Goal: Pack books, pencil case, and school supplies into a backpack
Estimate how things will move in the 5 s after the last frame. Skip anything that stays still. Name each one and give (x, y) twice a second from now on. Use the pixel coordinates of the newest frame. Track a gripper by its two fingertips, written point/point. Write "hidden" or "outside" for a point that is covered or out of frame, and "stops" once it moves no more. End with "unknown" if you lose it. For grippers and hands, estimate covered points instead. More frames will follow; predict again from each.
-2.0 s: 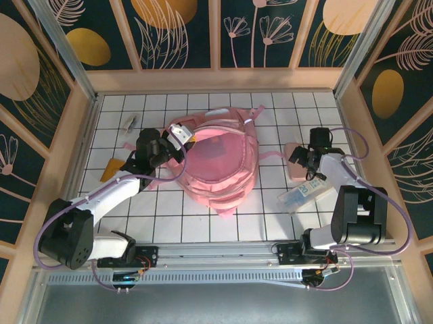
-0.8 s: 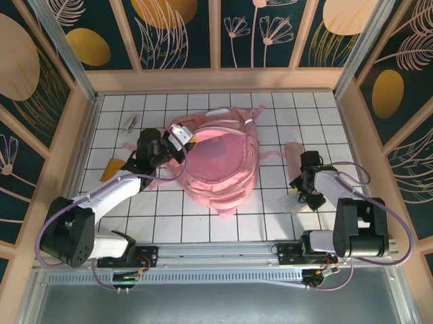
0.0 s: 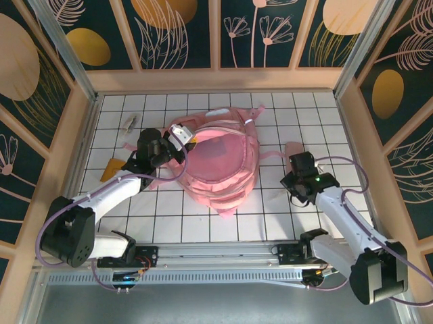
pink backpack: (213, 159) (214, 159) (215, 159) (217, 156) (219, 151) (217, 149) (216, 149) (214, 147) (210, 144) stops
clear plastic stationery case: (298, 181) (293, 175) (250, 151) (227, 136) (220, 130) (217, 129) (218, 128) (216, 126) stops
robot's left gripper: (195, 135)/(196, 137) (195, 134)/(197, 135) (198, 125)/(200, 127) (199, 124)/(201, 126) (198, 121)/(199, 122) (198, 117)/(200, 119) (196, 114)/(198, 115) (196, 114)/(198, 115) (192, 107)/(193, 108) stops
robot's right gripper: (291, 185)/(291, 185) (285, 178)/(285, 178) (240, 158)/(240, 158) (222, 141)/(222, 141) (208, 129)/(208, 129) (219, 120)/(225, 133) (235, 143)/(239, 145) (244, 142)/(248, 141) (177, 206)/(181, 186) (141, 204)/(142, 184) (190, 182)/(200, 162)

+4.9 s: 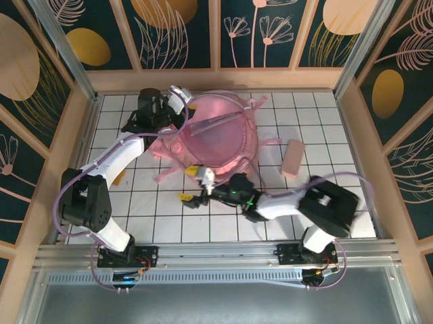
pink backpack: (208, 142) (209, 144) (212, 149) stops
pink pencil case: (293, 159) (293, 159) (293, 159) (293, 159) (264, 153) (234, 147) hidden hidden hidden hidden hidden
robot's left gripper: (193, 104)/(195, 105) (194, 106)/(196, 107) (194, 113)/(195, 114) (194, 113)/(195, 115) (194, 113)/(195, 115) (194, 114)/(195, 116) (194, 119)/(195, 120) (194, 122)/(195, 123) (182, 115)/(199, 125) (161, 142)/(176, 141) (165, 160)/(172, 169)
robot's right gripper: (179, 192)/(186, 171) (248, 142)/(269, 139) (286, 152)/(308, 161) (283, 162)/(303, 169) (289, 157)/(303, 162) (217, 156)/(232, 157) (206, 139)/(217, 149) (214, 129)/(224, 142) (229, 136)/(243, 143) (227, 125)/(243, 124) (181, 137)/(193, 129)

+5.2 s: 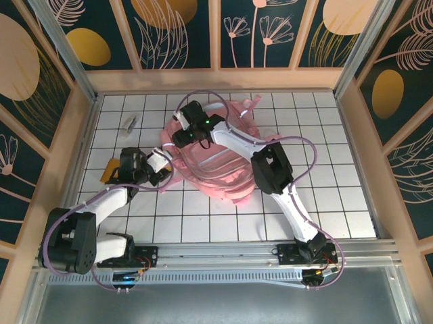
robot's left gripper: (164, 158)/(171, 167) (165, 153)/(172, 162) (176, 148)/(179, 156) (180, 149)/(182, 154) (173, 154)/(175, 160) (175, 150)/(177, 157) (182, 151)/(184, 158) (184, 148)/(187, 155) (187, 153)/(187, 153) (193, 164)/(193, 164) (223, 187)/(223, 187)
robot's right gripper: (177, 139)/(189, 131) (185, 137)/(185, 137) (189, 127)/(189, 127) (185, 131)/(194, 127) (187, 146)/(197, 137) (190, 140)/(190, 140) (192, 136)/(192, 136) (192, 135)/(192, 135) (192, 135)/(192, 135) (193, 133)/(193, 133) (193, 129)/(193, 129)

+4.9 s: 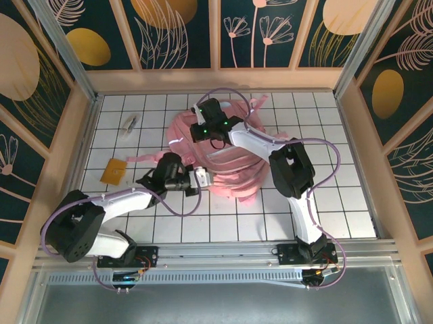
pink backpack: (219, 148) (219, 148) (218, 148) (218, 148) (218, 148) (220, 144) (221, 142) (222, 142) (224, 142) stops
robot's left gripper: (214, 180)/(214, 180) (238, 186)/(239, 191) (201, 147)/(211, 166) (203, 154)/(202, 165) (198, 167)/(195, 177) (205, 163)/(203, 171) (207, 155)/(206, 163) (208, 159)/(206, 165) (212, 154)/(212, 154) (212, 157)/(212, 157) (213, 159)/(213, 159)
robot's right gripper: (194, 131)/(194, 131) (195, 132)/(203, 130) (231, 133)/(241, 133) (242, 147)/(253, 148) (242, 148)/(252, 149) (236, 151)/(247, 151) (235, 152)/(246, 152) (236, 151)/(247, 152) (233, 163)/(243, 165) (217, 163)/(228, 165) (217, 163)/(229, 164)

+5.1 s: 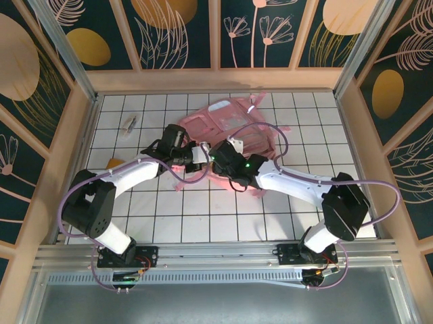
pink backpack: (227, 144) (227, 144) (225, 146) (219, 149) (212, 153) (211, 155) (212, 156) (212, 157) (222, 161) (217, 159) (216, 158)
robot's left gripper: (214, 159)/(214, 159) (214, 160)/(214, 160) (212, 163)/(212, 163) (204, 168)/(204, 168) (222, 164)/(221, 183) (223, 156)/(226, 169) (225, 169)/(225, 170) (224, 173)/(224, 174) (217, 168)/(217, 170) (222, 170)/(219, 194) (219, 173)/(219, 174)
robot's right gripper: (219, 162)/(229, 163) (226, 165)/(226, 165) (228, 169)/(228, 169) (251, 164)/(251, 164) (238, 165)/(238, 165) (236, 165)/(236, 165) (243, 164)/(243, 164) (255, 162)/(255, 162) (258, 168)/(258, 168) (237, 177)/(237, 177) (233, 176)/(233, 176)

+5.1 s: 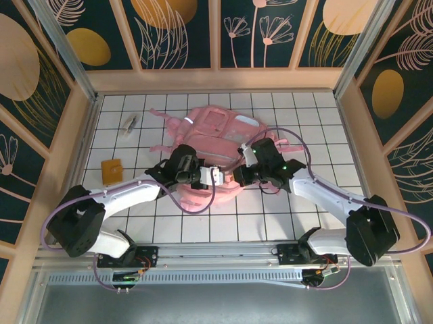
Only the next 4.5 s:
robot's left gripper: (219, 173)/(219, 173) (217, 177)/(217, 178) (220, 181)/(219, 188) (220, 163)/(220, 177) (208, 164)/(206, 176) (206, 166)/(206, 166) (209, 167)/(209, 168) (209, 167)/(209, 167) (214, 174)/(214, 174) (218, 173)/(218, 173)
robot's right gripper: (235, 174)/(235, 174) (251, 164)/(251, 164) (268, 151)/(275, 153) (255, 150)/(263, 146) (245, 173)/(246, 165) (246, 172)/(247, 161) (242, 168)/(244, 159) (239, 167)/(239, 167) (230, 181)/(230, 181) (237, 188)/(237, 180)

